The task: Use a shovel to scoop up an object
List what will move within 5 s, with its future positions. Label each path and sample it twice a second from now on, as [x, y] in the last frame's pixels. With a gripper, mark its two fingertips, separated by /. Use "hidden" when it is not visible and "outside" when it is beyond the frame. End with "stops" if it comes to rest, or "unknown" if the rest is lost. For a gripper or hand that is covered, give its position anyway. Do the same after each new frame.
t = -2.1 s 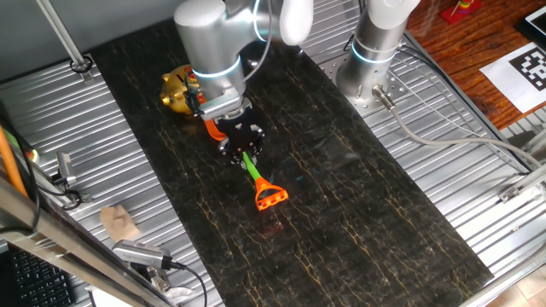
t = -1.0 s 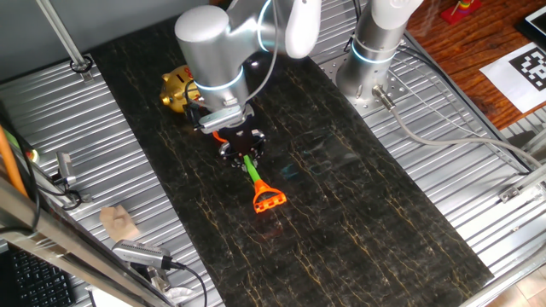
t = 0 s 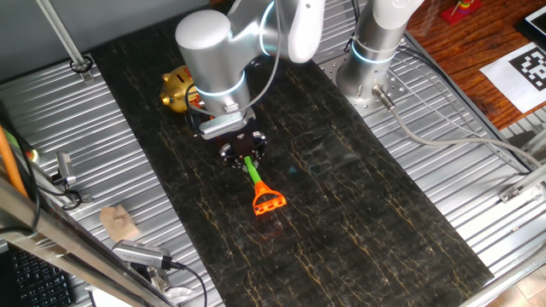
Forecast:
orange and green toy shovel: [244, 157] [245, 160] [248, 164] [248, 163] [248, 163] [248, 164] [248, 164] [249, 166] [250, 166] [252, 167] [257, 166]
gripper: [253, 168]/[248, 170] [254, 171]/[249, 173] [255, 174]/[250, 177] [256, 173]/[250, 176] [255, 174]/[250, 177] [255, 174]/[250, 177] [255, 175]/[250, 178] [256, 177]/[250, 179] [257, 177]/[252, 179] [258, 177]/[253, 179] [263, 176]/[257, 178]

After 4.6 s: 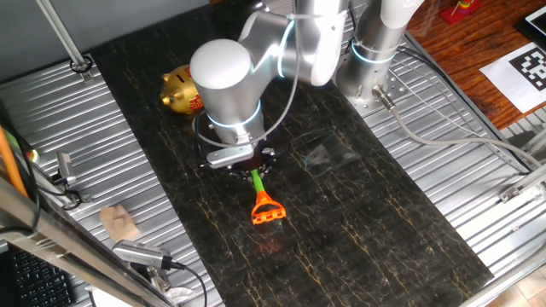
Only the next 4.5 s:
orange and green toy shovel: [253, 167] [258, 165] [262, 163] [266, 162] [269, 161] [273, 163] [274, 170] [276, 180] [276, 186] [276, 186]
gripper: [259, 177]/[253, 179] [265, 175]/[259, 176] [269, 173]/[263, 175] [272, 172]/[266, 173] [276, 170]/[271, 172] [278, 172]/[273, 174] [278, 176]/[273, 178] [279, 177]/[272, 179] [280, 177]/[267, 182] [272, 182]/[261, 184]

